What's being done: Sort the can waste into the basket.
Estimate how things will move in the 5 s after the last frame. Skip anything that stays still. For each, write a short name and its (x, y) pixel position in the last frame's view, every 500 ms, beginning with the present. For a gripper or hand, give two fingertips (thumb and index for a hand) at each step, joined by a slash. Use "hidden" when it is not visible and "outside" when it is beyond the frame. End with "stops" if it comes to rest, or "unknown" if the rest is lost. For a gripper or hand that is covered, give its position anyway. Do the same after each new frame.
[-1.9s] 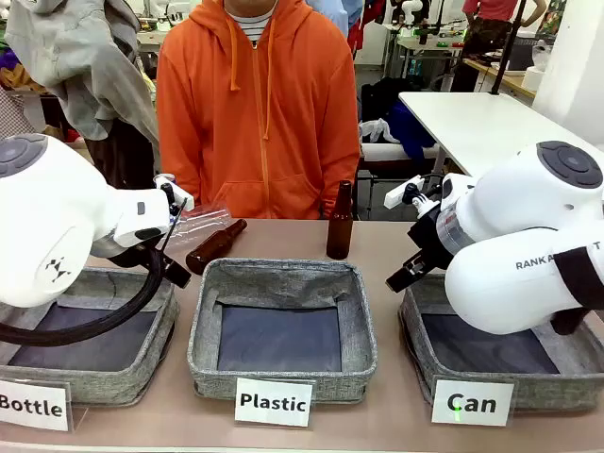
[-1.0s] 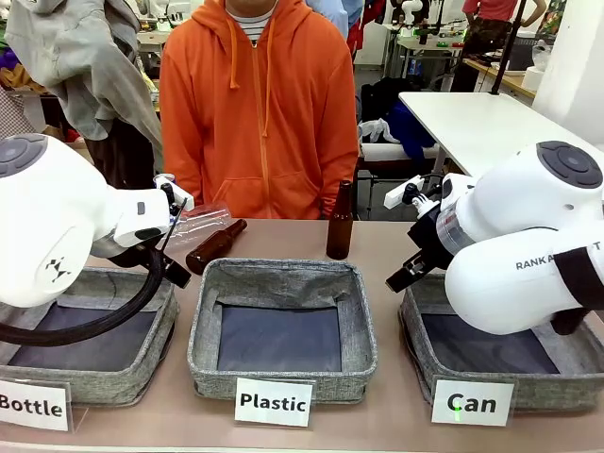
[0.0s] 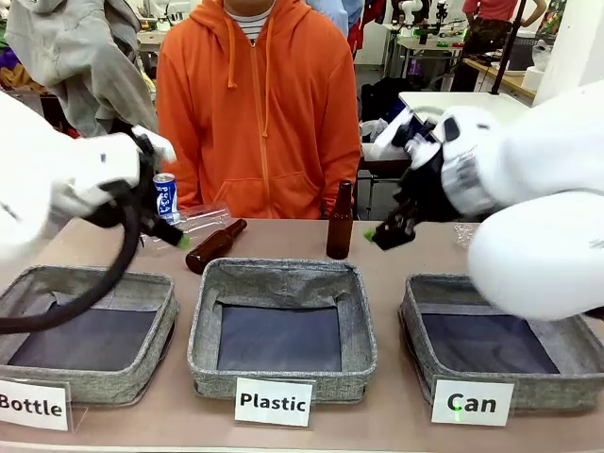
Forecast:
brown glass bottle: (340, 223) (340, 223) (340, 223) (340, 223) (340, 223) (340, 223) (340, 223) (325, 168) (222, 152) (127, 235) (64, 303)
hand on the left: outside outside outside (277, 165)/(279, 176) (322, 189)/(325, 208) (342, 212)/(349, 224) (344, 217)/(352, 226) (335, 163)/(340, 171) (242, 153)/(227, 150) (156, 239)/(112, 236) (93, 302)/(36, 299)
robot's left gripper: (184, 244)/(152, 225) (103, 184)/(102, 199) outside outside outside (8, 205)/outside (99, 178)/(71, 178) (114, 181)/(88, 175) (106, 166)/(89, 164) outside outside
robot's right gripper: (398, 199)/(370, 234) (453, 177)/(440, 174) (590, 165)/(594, 131) outside outside stops

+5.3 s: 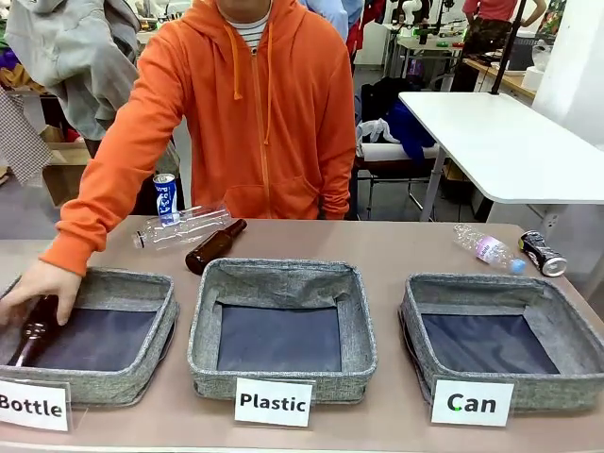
brown glass bottle: (36, 330) (55, 333) (74, 335) (89, 337) stops
hand on the left: (62, 322)/(4, 319) (120, 279)/(79, 281) (178, 237)/(153, 243) (225, 203)/(213, 213) outside outside outside outside outside outside outside
hand on the right: outside outside outside outside outside outside outside outside (451, 237)/(492, 228) (464, 251)/(494, 235) (466, 252)/(494, 235)
robot's left gripper: outside outside outside outside (89, 150)/(81, 138) (124, 194)/(122, 176) (128, 193)/(124, 178) (149, 200)/(145, 185) (165, 200)/(161, 184) (173, 198)/(170, 183) (180, 199)/(180, 197)

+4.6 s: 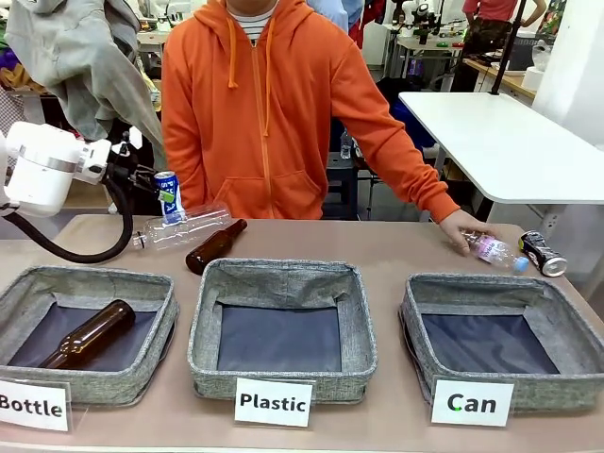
blue drink can: (170, 198) (171, 199) (152, 182) (114, 170) (30, 192) (65, 248) (105, 241) (132, 236) (276, 233) (420, 249) (497, 285)
small plastic bottle with pink label: (492, 249) (492, 249) (454, 218) (411, 204) (341, 268) (289, 338) (292, 340) (296, 342) (296, 342) (297, 343) (302, 343)
hand on the right: (466, 252)/(494, 235) (466, 252)/(494, 235) (428, 219)/(464, 204) (384, 203)/(427, 193) (324, 250)/(362, 258) (292, 273)/(312, 283) (314, 230)/(327, 235) (330, 198)/(339, 200) outside outside outside
robot's left gripper: (174, 199)/(171, 184) (181, 200)/(181, 196) (181, 199)/(182, 193) (122, 160)/(125, 155) (28, 215)/(45, 204) (56, 266)/(73, 252) (130, 264)/(146, 250) (141, 253)/(152, 240) (270, 229)/(276, 214) (433, 268)/(437, 251) (522, 303)/(525, 286)

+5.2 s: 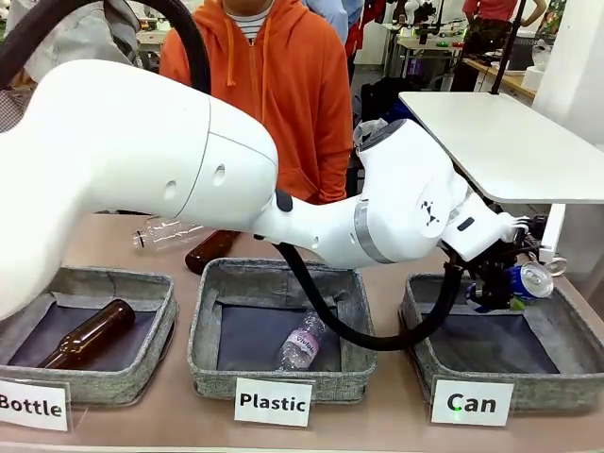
large clear plastic bottle: (183, 227) (183, 227) (184, 221) (186, 214) (187, 208) (188, 201) (202, 203) (231, 227) (249, 269) (258, 320) (267, 324)
blue drink can: (510, 286) (509, 298) (505, 305) (502, 311) (498, 318) (495, 324) stops
hand on the left: outside outside outside outside outside outside (219, 188)/(203, 213) (252, 216)/(236, 239) (276, 257)/(258, 278) (288, 285)/(265, 304) (257, 228)/(246, 242)
robot's left gripper: (518, 305)/(521, 289) (513, 318)/(518, 291) (506, 322)/(515, 281) (516, 305)/(511, 261) (511, 247)/(483, 212) (459, 206)/(431, 179) (459, 206)/(431, 179) (455, 207)/(427, 181) (506, 256)/(492, 221) (531, 228)/(515, 198) (526, 203)/(504, 177)
robot's right gripper: outside outside outside outside outside (578, 180)/(582, 156) (582, 175)/(586, 135) outside outside stops

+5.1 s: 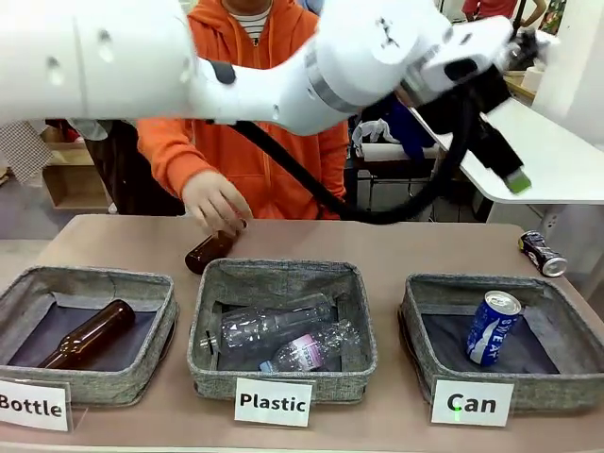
brown glass bottle: (214, 247) (214, 247) (214, 247) (214, 247) (214, 247) (214, 247) (214, 247) (214, 247) (214, 247) (213, 238) (211, 224)
hand on the left: (251, 217)/(242, 229) (225, 177)/(216, 190) (222, 210)/(213, 222) outside outside (223, 211)/(213, 223) (230, 186)/(226, 198) (228, 192)/(229, 208) (224, 225)/(228, 241) (220, 228)/(226, 244) (213, 216)/(219, 232)
robot's left gripper: (517, 186)/(493, 162) (384, 124)/(354, 124) (195, 158)/(185, 189) (113, 233)/(117, 267) (137, 233)/(139, 266) (134, 233)/(136, 266) (122, 230)/(125, 264) (68, 235)/(78, 274) (78, 237)/(87, 275) stops
robot's right gripper: outside (576, 190)/(573, 149) (459, 210)/(458, 158) (477, 225)/(473, 171) (466, 222)/(463, 167) (466, 222)/(463, 168) (491, 234)/(458, 208) (585, 174)/(537, 167) (582, 189)/(536, 182) (578, 241)/(535, 235) (578, 243)/(536, 242)

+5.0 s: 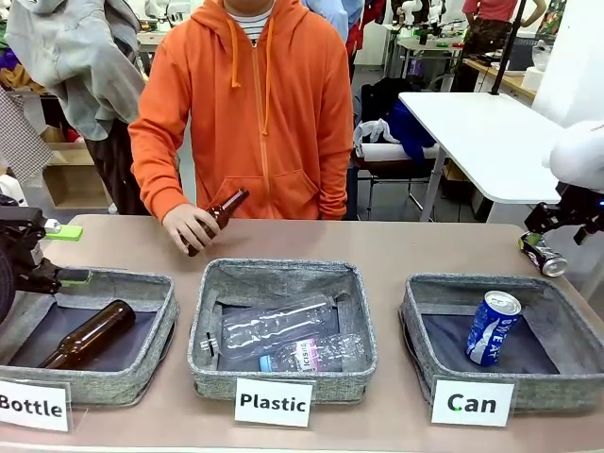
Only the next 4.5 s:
brown glass bottle: (211, 224) (177, 206) (132, 222) (62, 277) (43, 315) (60, 332) (65, 332) stops
hand on the left: (213, 216)/(219, 232) (175, 198)/(180, 213) (149, 223)/(127, 236) (88, 283)/(46, 296) (51, 312)/(13, 315) (60, 275)/(27, 282) (134, 177)/(122, 187) (205, 176)/(206, 185) (221, 208)/(223, 217) outside
robot's left gripper: (78, 237)/(87, 276) (78, 237)/(87, 276) outside outside outside outside outside (56, 247)/(61, 297) (51, 247)/(56, 298) (49, 245)/(55, 297)
robot's right gripper: (578, 243)/(536, 242) (583, 234)/(542, 236) (581, 230)/(541, 233) (578, 226)/(538, 229) (564, 226)/(528, 226) (562, 227)/(527, 227) (563, 239)/(528, 237) (563, 245)/(528, 242) (545, 256)/(537, 255) (542, 260)/(541, 260)

